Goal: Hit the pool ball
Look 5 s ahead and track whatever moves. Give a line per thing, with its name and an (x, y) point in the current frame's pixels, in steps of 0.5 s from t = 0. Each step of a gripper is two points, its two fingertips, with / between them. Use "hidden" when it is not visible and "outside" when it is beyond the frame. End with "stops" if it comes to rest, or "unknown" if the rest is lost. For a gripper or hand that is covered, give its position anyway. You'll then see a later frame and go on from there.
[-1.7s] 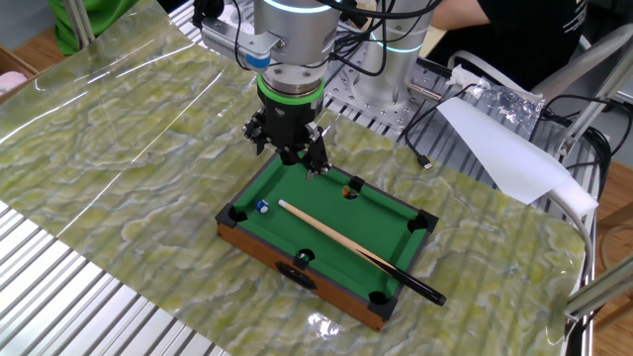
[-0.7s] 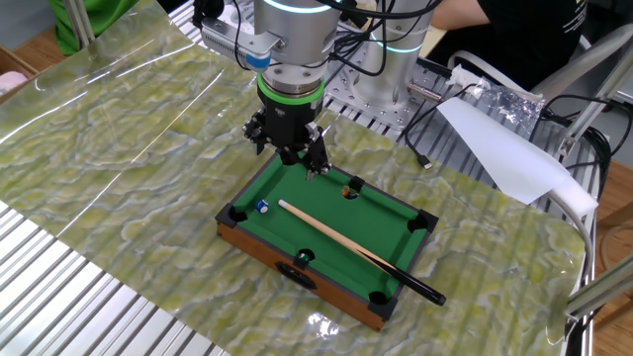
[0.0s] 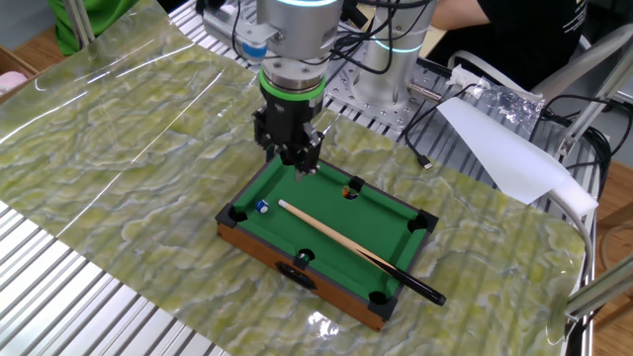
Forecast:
gripper: (301, 180)/(267, 158) (288, 175)/(280, 168) (288, 170)/(288, 170) (302, 172)/(302, 172) (323, 178)/(323, 178) (344, 184)/(344, 184) (359, 189)/(359, 189) (357, 205)/(357, 205) stops

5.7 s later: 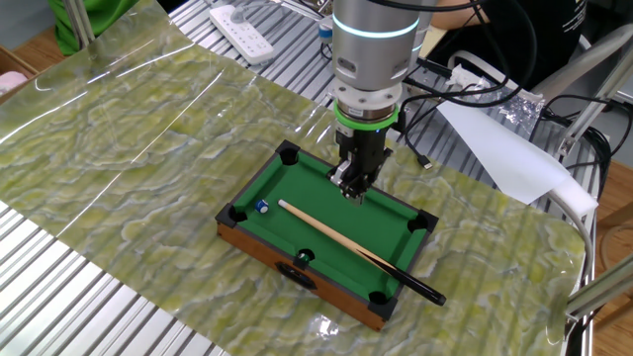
gripper: (358, 203)/(358, 203) (358, 204)/(358, 204) (358, 203)/(358, 203) (357, 204)/(357, 204) (359, 203)/(359, 203) (368, 201)/(368, 201) (374, 214)/(374, 213) (378, 227)/(387, 221) (382, 238)/(391, 232) (383, 240)/(392, 234) (381, 252)/(390, 246)

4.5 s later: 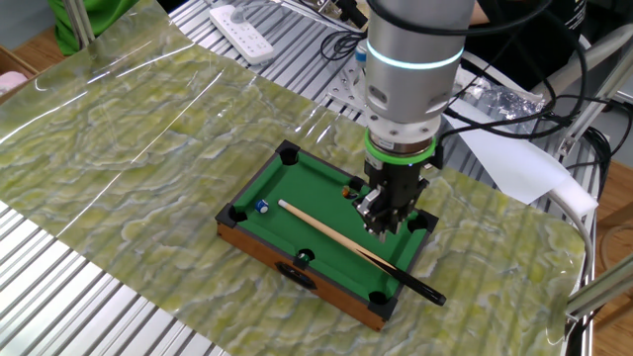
gripper: (383, 240)/(392, 234) (381, 252)/(390, 246) (381, 248)/(390, 242) (378, 253)/(387, 247) (373, 268)/(382, 262) (372, 268)/(382, 262) (369, 268)/(387, 256) stops

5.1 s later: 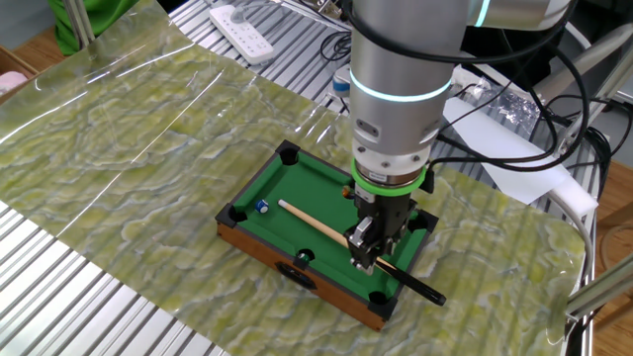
gripper: (369, 271)/(386, 256) (369, 271)/(385, 257) (374, 268)/(381, 260) (374, 267)/(381, 259) (374, 268)/(381, 260) (381, 270)/(393, 256) (400, 266)/(415, 250) (420, 264)/(434, 248) (434, 261)/(441, 253) (432, 277)/(445, 262) (431, 287)/(444, 271)

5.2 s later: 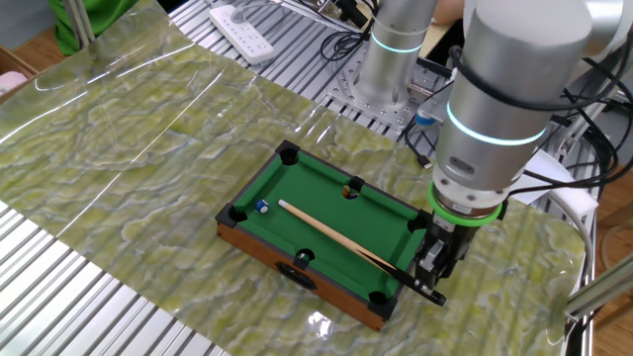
gripper: (429, 290)/(443, 275) (423, 294)/(436, 278) (420, 299)/(433, 283) (420, 301)/(432, 285) (418, 306)/(430, 290) (418, 302)/(430, 286) (419, 293)/(431, 277) (417, 297)/(429, 282) (418, 296)/(429, 282) (426, 290)/(431, 283) (434, 285)/(438, 278)

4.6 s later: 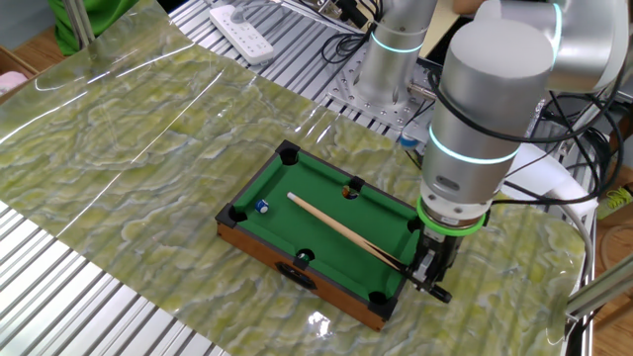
wooden pool cue with black handle: (372, 248) (374, 247) (376, 246) (378, 245) (377, 243) (376, 241) (374, 239) (372, 238) (368, 238) stops
gripper: (426, 290)/(431, 284) (434, 286)/(438, 278) (440, 279)/(443, 272) (445, 276)/(448, 268) (446, 265)/(449, 256) (445, 263)/(447, 255) (442, 262)/(445, 254) (439, 264)/(441, 255) (436, 264)/(438, 256) (431, 263)/(433, 255) (431, 262)/(433, 254)

